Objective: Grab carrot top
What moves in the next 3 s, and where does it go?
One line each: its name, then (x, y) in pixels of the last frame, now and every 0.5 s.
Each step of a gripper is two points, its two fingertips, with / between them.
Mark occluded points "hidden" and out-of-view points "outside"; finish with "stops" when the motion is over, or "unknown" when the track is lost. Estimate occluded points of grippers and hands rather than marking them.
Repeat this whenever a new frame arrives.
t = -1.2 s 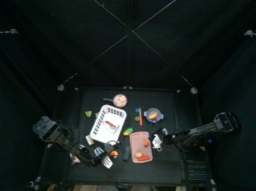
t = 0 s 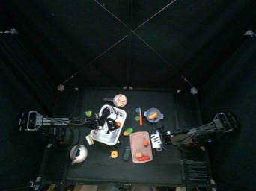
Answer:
robot's right gripper: (150, 139)/(155, 137) (143, 145)/(149, 143) (143, 145)/(149, 143) (140, 144)/(146, 142) (139, 144)/(146, 142) stops

